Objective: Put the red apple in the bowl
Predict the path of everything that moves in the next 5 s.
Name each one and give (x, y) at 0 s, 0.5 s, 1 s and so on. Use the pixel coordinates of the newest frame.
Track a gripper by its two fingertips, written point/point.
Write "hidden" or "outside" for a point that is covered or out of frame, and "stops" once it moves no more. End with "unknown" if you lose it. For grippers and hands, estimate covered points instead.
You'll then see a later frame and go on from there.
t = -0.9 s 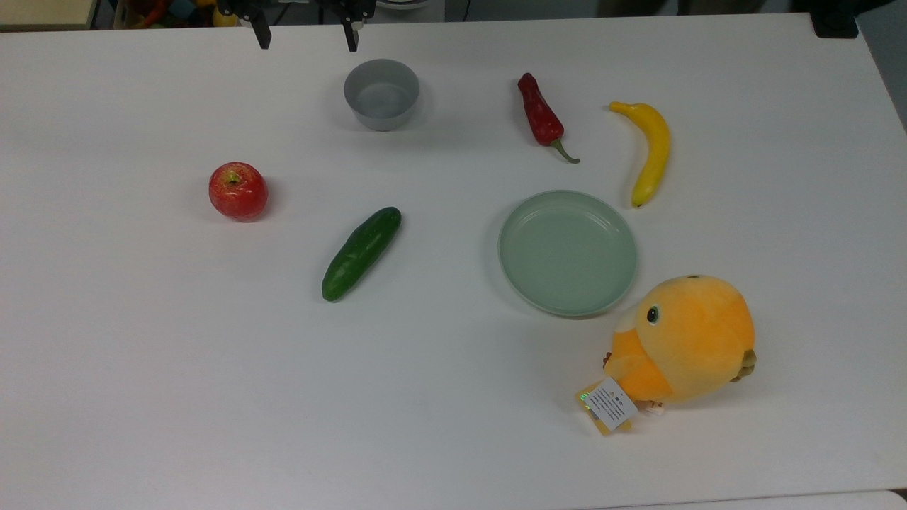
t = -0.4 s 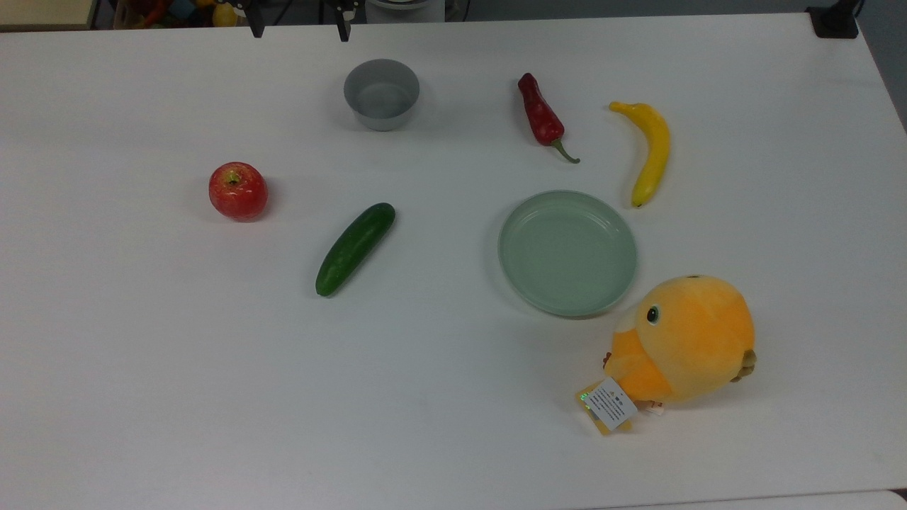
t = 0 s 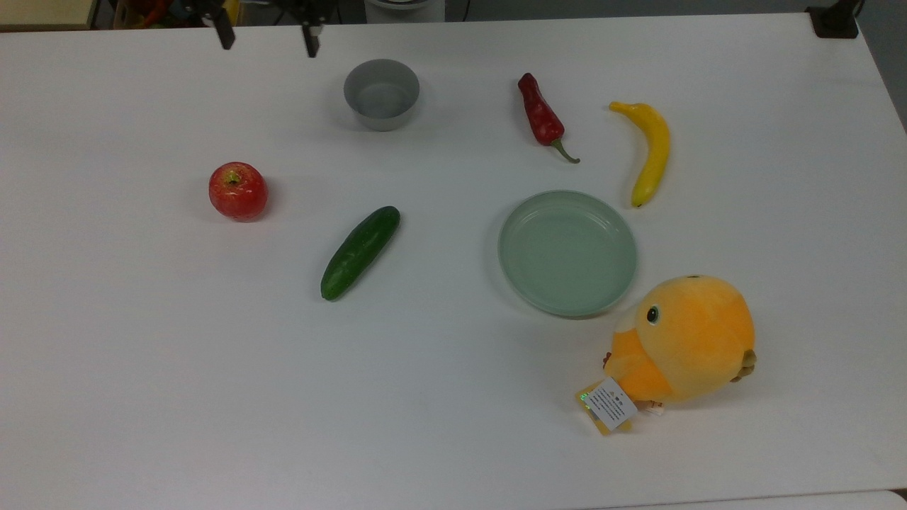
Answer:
red apple: (238, 191) (238, 191) (238, 191) (238, 191) (238, 191) (234, 191) (225, 192) (223, 182) (284, 138) (338, 99) (373, 67)
gripper: (233, 45)/(310, 53) (180, 43)/(251, 58) (184, 89)/(250, 105) (192, 118)/(256, 134) (193, 151)/(255, 166) (201, 169)/(261, 182) (201, 178)/(252, 187) (196, 170)/(249, 180) (261, 120)/(316, 125) (314, 94)/(366, 94) (352, 58)/(402, 54)

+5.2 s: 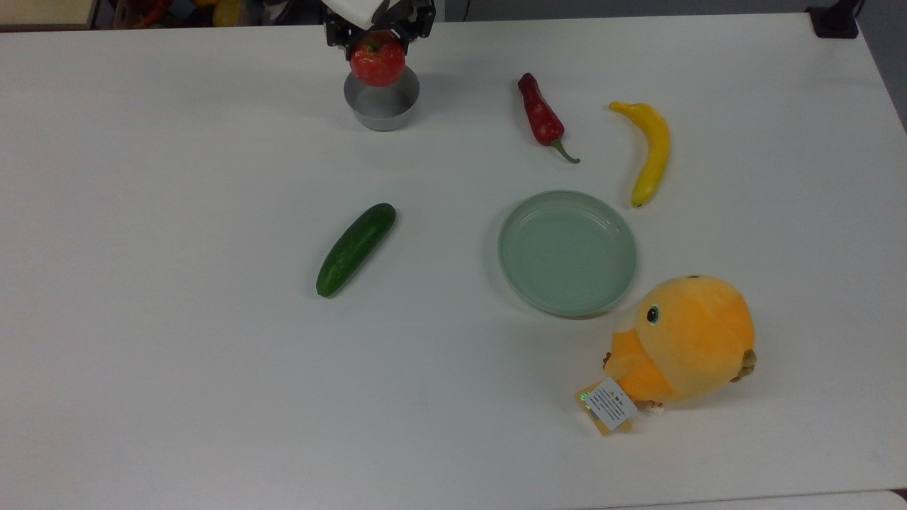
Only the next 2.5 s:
red apple: (377, 58) (378, 76) (391, 86) (384, 93) stops
gripper: (352, 51)/(402, 46) (348, 47)/(407, 41) (348, 48)/(407, 40) (349, 36)/(418, 37) (345, 43)/(422, 54) (345, 74)/(421, 86)

